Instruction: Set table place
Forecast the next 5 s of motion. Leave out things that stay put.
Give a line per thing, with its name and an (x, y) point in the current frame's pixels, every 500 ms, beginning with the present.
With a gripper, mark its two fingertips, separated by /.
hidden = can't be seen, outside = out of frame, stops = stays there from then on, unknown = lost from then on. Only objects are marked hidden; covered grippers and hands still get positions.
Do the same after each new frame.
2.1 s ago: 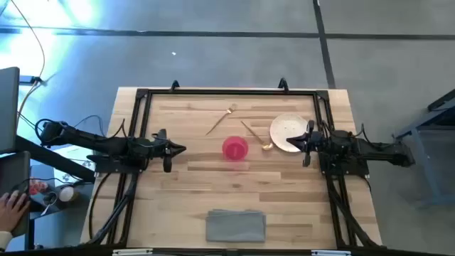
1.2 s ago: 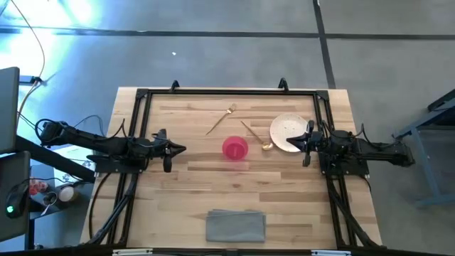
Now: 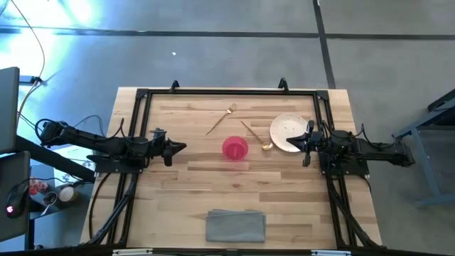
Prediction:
robot's left gripper: (187, 145)/(187, 146) (184, 128)/(185, 129) (188, 124)/(188, 125) (194, 128)/(194, 128) (196, 133)/(197, 134) (197, 135)/(197, 136) stops
robot's right gripper: (286, 139)/(286, 139) (287, 134)/(287, 134) (288, 132)/(288, 132) (306, 124)/(306, 124) (298, 121)/(302, 118) (296, 117)/(302, 114) (297, 119)/(304, 116) (297, 122)/(303, 119) (278, 117)/(284, 114) (287, 118)/(294, 115) (297, 134)/(304, 134)

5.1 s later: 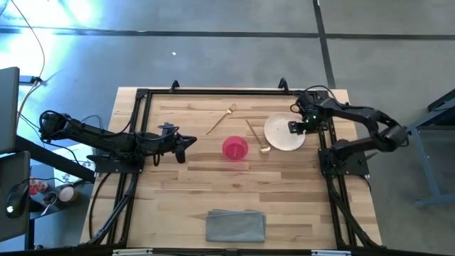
white speckled plate: (285, 132) (285, 132) (282, 131) (277, 130) (273, 129) (272, 127) (270, 125) (276, 129) (287, 136) (281, 135) (282, 134)
robot's right gripper: (298, 134)/(305, 133) (300, 131)/(307, 130) (298, 136)/(305, 137) (294, 128)/(294, 128) (293, 129)/(293, 129) (292, 122)/(292, 122) (290, 122)/(290, 122) (297, 124)/(297, 124) (307, 132)/(307, 132) stops

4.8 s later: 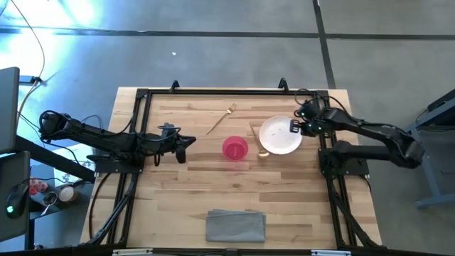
robot's right gripper: (302, 132)/(302, 132) (306, 132)/(306, 132) (293, 109)/(293, 109) (277, 110)/(280, 108) (279, 113)/(283, 108) (282, 114)/(286, 109) (284, 119)/(287, 115) (282, 121)/(285, 117) (282, 119)/(284, 117) (284, 117)/(284, 117) (290, 113)/(290, 113)

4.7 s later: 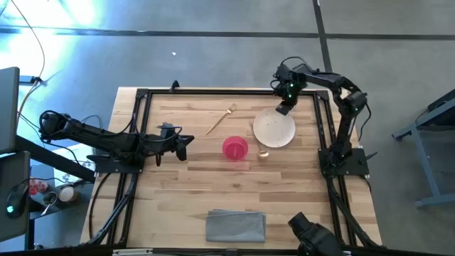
white speckled plate: (274, 128) (283, 131) (287, 132) (283, 130) (280, 128) (278, 127) (278, 127) (278, 127) (273, 127) (272, 126) (270, 125)
robot's left gripper: (194, 138)/(195, 138) (194, 138)/(195, 138) (194, 133)/(194, 133) (225, 103)/(228, 106) (250, 108)/(253, 111) (258, 113)/(260, 116) (257, 114)/(259, 116) (257, 114)/(259, 116) (255, 109)/(259, 111) (251, 113)/(256, 116) (248, 112)/(253, 115)
robot's right gripper: (285, 113)/(285, 113) (297, 114)/(297, 114) (295, 117)/(295, 117) (294, 116)/(294, 116) (288, 106)/(288, 106) (289, 105)/(289, 105) (293, 120)/(296, 118) (289, 120)/(293, 117) (286, 118)/(287, 118) (287, 116)/(287, 116) (282, 110)/(282, 110)

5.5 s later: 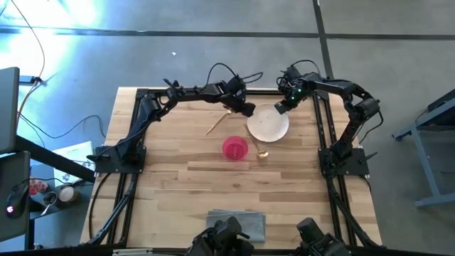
white speckled plate: (268, 123) (261, 122) (259, 122) (258, 122) (260, 123) (262, 123) (263, 122) (262, 114) (261, 105) (259, 105) (258, 112)
robot's left gripper: (247, 113)/(253, 115) (245, 110)/(250, 113) (244, 114)/(250, 117) (244, 103)/(250, 107) (245, 110)/(250, 112) (252, 109)/(253, 109) (257, 102)/(257, 102) (252, 101)/(252, 101) (255, 82)/(255, 82) (249, 88)/(249, 88) (252, 92)/(252, 92)
robot's right gripper: (282, 111)/(282, 111) (275, 107)/(275, 107) (272, 108)/(272, 108) (272, 108)/(272, 108) (269, 109)/(269, 109) (269, 109)/(269, 109) (264, 98)/(264, 98) (282, 93)/(282, 93) (286, 102)/(286, 102) (286, 100)/(287, 98) (278, 107)/(280, 104)

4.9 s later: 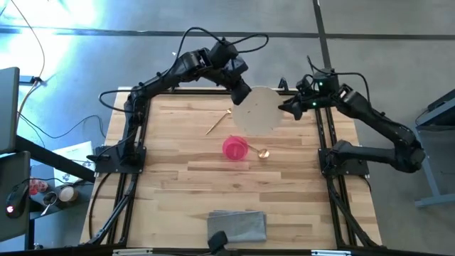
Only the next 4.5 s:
white speckled plate: (258, 111) (258, 116) (256, 120) (254, 128) (250, 145) (239, 183) (236, 190) (234, 189) (230, 184) (230, 184)
robot's left gripper: (251, 91)/(251, 91) (252, 94)/(252, 94) (251, 98)/(251, 99) (248, 92)/(250, 99) (219, 85)/(224, 97) (200, 99)/(203, 112) (190, 93)/(194, 106) stops
robot's right gripper: (279, 107)/(281, 103) (275, 115)/(275, 115) (272, 122)/(272, 122) (273, 126)/(273, 126) (265, 143)/(265, 143) (253, 183)/(253, 183) (251, 191)/(251, 191) (251, 187)/(251, 187) stops

